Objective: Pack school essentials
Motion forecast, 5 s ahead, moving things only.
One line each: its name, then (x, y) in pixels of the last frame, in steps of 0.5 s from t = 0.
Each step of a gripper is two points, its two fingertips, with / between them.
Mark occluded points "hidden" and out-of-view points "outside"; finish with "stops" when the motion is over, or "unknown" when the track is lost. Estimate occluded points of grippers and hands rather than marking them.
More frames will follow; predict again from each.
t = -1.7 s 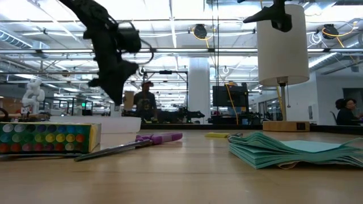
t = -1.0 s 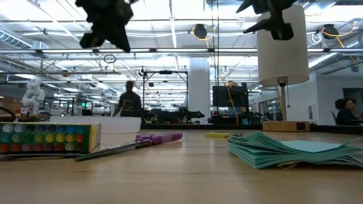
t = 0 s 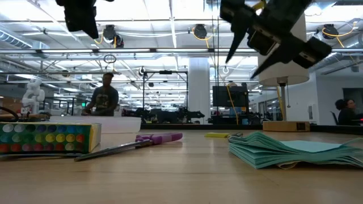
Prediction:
grey pen: (245, 138) (248, 138) (250, 138) (252, 138) (252, 138) (252, 138) (252, 138) (249, 137) (243, 131) (230, 90) (220, 61)
robot's left gripper: (96, 38)/(96, 37) (97, 39)/(97, 38) (97, 40)/(97, 38) (98, 40)/(98, 39) (100, 41)/(100, 40) (100, 41)/(100, 40) (101, 41)/(101, 39) (101, 41)/(100, 39) (102, 42)/(102, 41) (106, 40)/(105, 34) (140, 16)/(140, 4)
robot's right gripper: (229, 63)/(251, 77) (224, 116)/(248, 127) (235, 133)/(254, 140) (262, 127)/(274, 129) (241, 109)/(259, 115) (240, 130)/(261, 136) (249, 139)/(256, 141) (249, 139)/(255, 141) (243, 132)/(248, 134) (231, 91)/(234, 94) (226, 63)/(228, 66)

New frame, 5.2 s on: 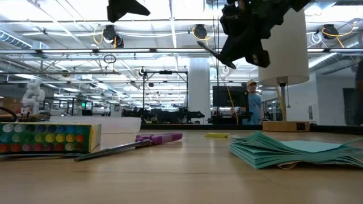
grey pen: (217, 55) (210, 48) (202, 40) (200, 38) (201, 39) (202, 40) (190, 45) (165, 53) (131, 69) (123, 89) (113, 105)
robot's left gripper: (150, 15)/outside (174, 17)/outside (184, 27)/(193, 10) (188, 30)/(198, 16) (194, 29)/(201, 21) (197, 26)/(198, 24) (196, 26)/(197, 25) (164, 35)/(166, 34) (131, 53)/(132, 52) (121, 76)/(123, 74) (112, 91)/(114, 90)
robot's right gripper: (223, 57)/(224, 60) (217, 59)/(217, 60) (208, 50)/(208, 51) (205, 49)/(206, 50) (206, 50)/(207, 51) (206, 50)/(207, 51) (204, 48)/(208, 52) (213, 29)/(217, 41) (218, 28)/(224, 41) (215, 21)/(224, 40) (214, 23)/(225, 41)

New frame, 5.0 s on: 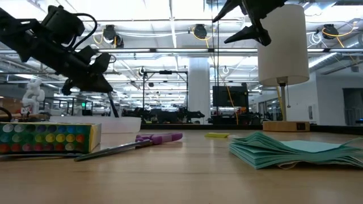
robot's left gripper: (112, 91)/(114, 90) (112, 93)/(113, 92) (110, 91)/(112, 90) (112, 94)/(114, 92) (113, 94)/(119, 89) (122, 71)/(127, 64) (120, 60)/(123, 49) (116, 55)/(119, 43) (112, 55)/(114, 42) (131, 90)/(131, 85) (132, 131)/(132, 131)
robot's right gripper: (214, 23)/(225, 41) (215, 27)/(226, 44) (215, 29)/(225, 45) (215, 29)/(225, 45) (215, 29)/(225, 45) (215, 28)/(226, 45) (205, 29)/(220, 50) (178, 43)/(198, 66) (170, 91)/(191, 110) (174, 122)/(196, 139) (169, 125)/(189, 141)

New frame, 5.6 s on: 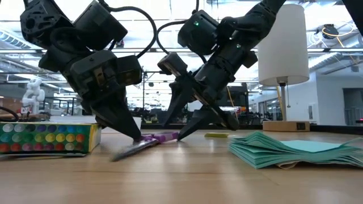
purple-handled scissors: (149, 143) (158, 130) (168, 91) (179, 52) (185, 44) (188, 40) (187, 41) (183, 42) (154, 47) (131, 53) (122, 68)
robot's left gripper: (139, 140)/(139, 139) (139, 140)/(139, 139) (139, 83)/(139, 80) (138, 27)/(138, 15) (156, 7)/outside (183, 19)/(191, 9) (185, 24)/(188, 20) (182, 28)/(183, 26) (158, 31)/(159, 29) (136, 39)/(137, 38) (124, 52)/(124, 51)
robot's right gripper: (168, 124)/(180, 135) (171, 126)/(173, 128) (172, 107)/(174, 109) (184, 59)/(184, 60) (199, 40)/(199, 41) (199, 38)/(199, 39) (198, 36)/(198, 36) (195, 30)/(199, 36) (197, 24)/(208, 41) (201, 12)/(210, 33) (204, 11)/(213, 32)

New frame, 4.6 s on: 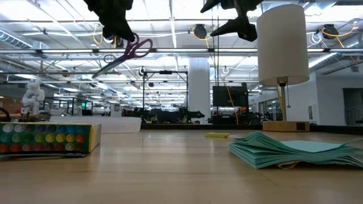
purple-handled scissors: (127, 54) (121, 72) (114, 90) (109, 104) (108, 108) (107, 111) (106, 114) (106, 115) (107, 115) hidden hidden
robot's left gripper: (134, 41)/(134, 40) (123, 57)/(123, 56) (123, 83)/(123, 83) (122, 97)/(122, 95) (117, 105)/(117, 104) (115, 106)/(117, 105) (116, 106)/(117, 105) (111, 111)/(112, 110) (111, 111)/(113, 110) (110, 111)/(113, 110) (113, 108)/(115, 107)

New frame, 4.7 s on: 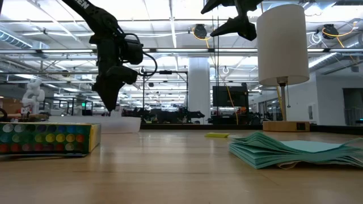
robot's left gripper: (110, 111)/(113, 110) (118, 96)/(119, 95) (118, 49)/(118, 46) (101, 33)/(101, 23) (110, 30)/(115, 8) (91, 30)/(104, 4) (65, 38)/(95, 15) (44, 53)/(88, 38) (38, 97)/(104, 80) (22, 120)/(95, 113) (39, 132)/(105, 126)
robot's right gripper: (204, 14)/(212, 35) (204, 13)/(213, 34) (205, 12)/(214, 33) (210, 14)/(220, 35) outside/(252, 24) outside/(272, 1) outside outside/(296, 3) outside/(300, 16) outside/(299, 11) outside/(299, 11)

